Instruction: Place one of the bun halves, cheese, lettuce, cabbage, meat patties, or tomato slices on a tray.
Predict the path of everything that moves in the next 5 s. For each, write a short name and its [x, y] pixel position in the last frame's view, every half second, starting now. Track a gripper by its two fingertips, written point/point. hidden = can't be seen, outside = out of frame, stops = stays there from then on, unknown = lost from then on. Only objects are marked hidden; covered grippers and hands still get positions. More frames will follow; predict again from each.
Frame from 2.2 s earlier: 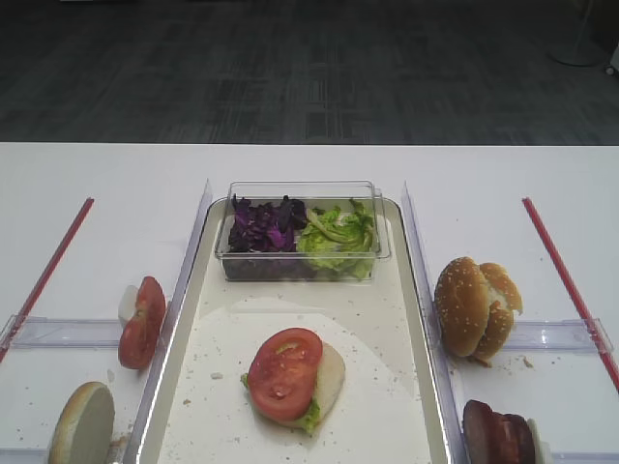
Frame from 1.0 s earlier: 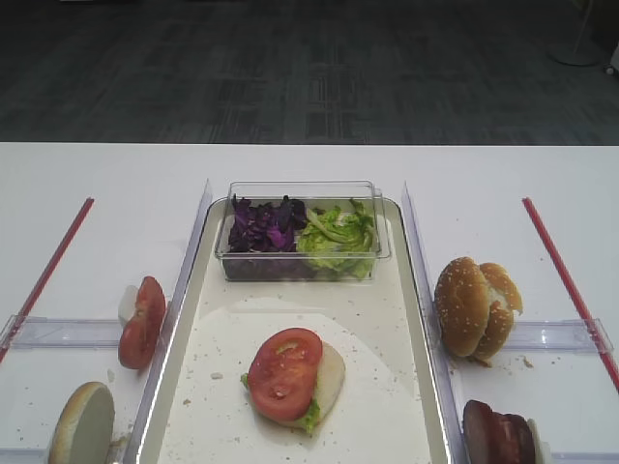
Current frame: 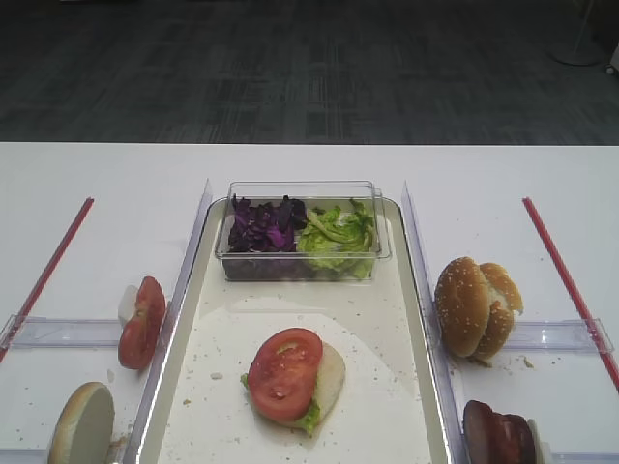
robot's right gripper: outside outside outside outside outside outside [547, 440]/[608, 433] [463, 430]/[523, 420] [446, 427]/[504, 419] [441, 430]/[493, 422] [442, 435]/[488, 428]

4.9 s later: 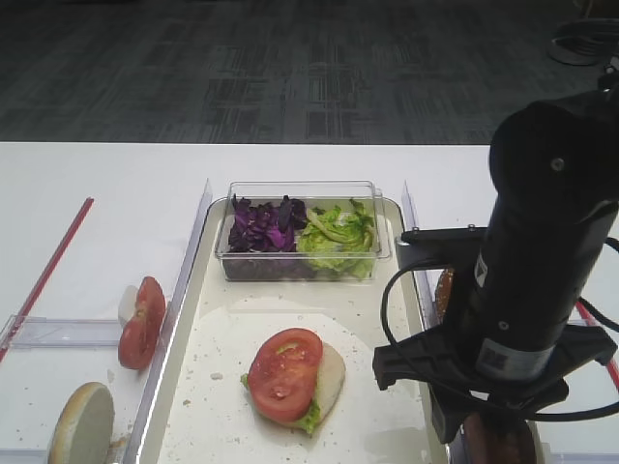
round meat patty slice: [481, 439] [481, 440] [481, 440] [481, 441] [482, 442] [481, 432] [478, 400] [444, 389] [409, 378] [370, 348] [336, 297]
robot's right gripper: [443, 436]/[490, 429] [450, 429]/[487, 422] [460, 425]/[482, 421] [470, 424]/[485, 420] [474, 427]/[489, 424] [471, 409]/[486, 406] [462, 375]/[477, 371] [459, 360]/[474, 356] [425, 357]/[439, 353] [360, 329]/[373, 326] [347, 249]/[357, 253]

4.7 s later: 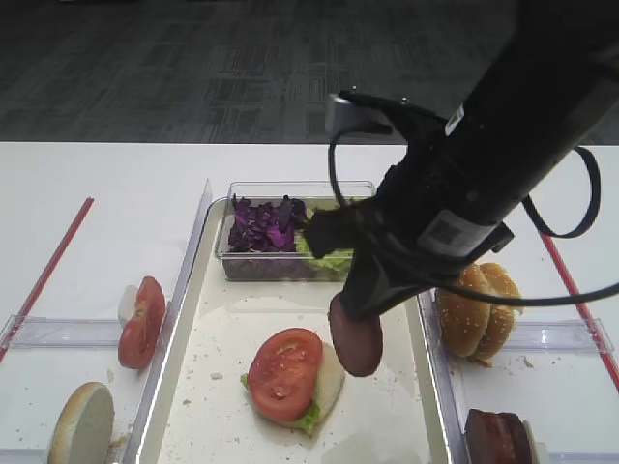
round meat patty slice: [356, 334] [325, 280] [312, 314] [299, 348] [289, 355] [282, 346] [282, 349] [283, 350] [285, 354] [288, 358] [287, 374]
robot's right gripper: [349, 306]/[361, 304] [328, 247]/[336, 252] [318, 323]/[325, 328] [305, 324]/[312, 329] [303, 334]/[309, 339] [295, 323]/[301, 329] [296, 330]/[301, 337] [295, 327]/[300, 333] [295, 330]/[301, 336] [300, 335]/[306, 341] [301, 351]/[307, 357]

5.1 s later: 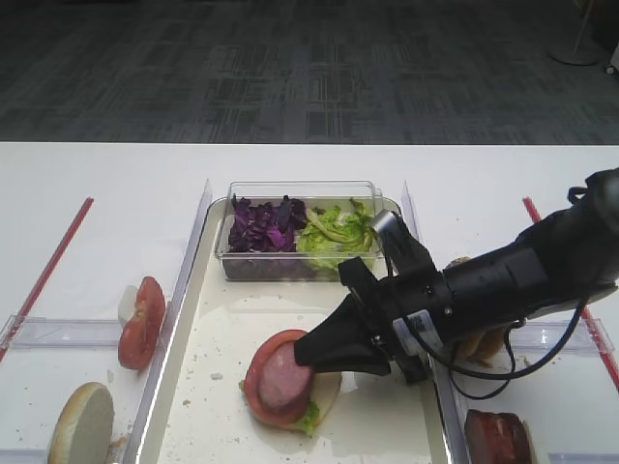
robot's right gripper: [300, 353]/[306, 360] [298, 346]/[303, 352] [300, 348]/[306, 355] [300, 341]/[308, 350] [308, 327]/[318, 341] [313, 319]/[329, 344] [314, 320]/[330, 345] [318, 295]/[336, 318] [322, 258]/[342, 281] [334, 264]/[358, 286] [366, 246]/[395, 259]

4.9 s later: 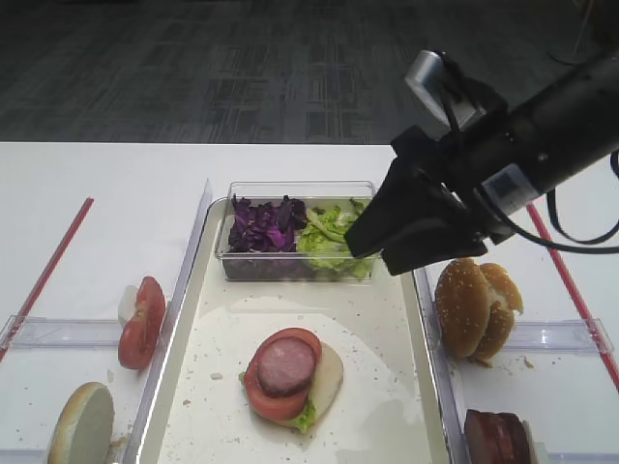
robot's right gripper: [352, 247]/[380, 262] [447, 249]/[483, 249] [561, 243]/[604, 240] [617, 241]/outside [601, 240]/outside [598, 247]/outside [606, 238]/outside outside outside outside outside

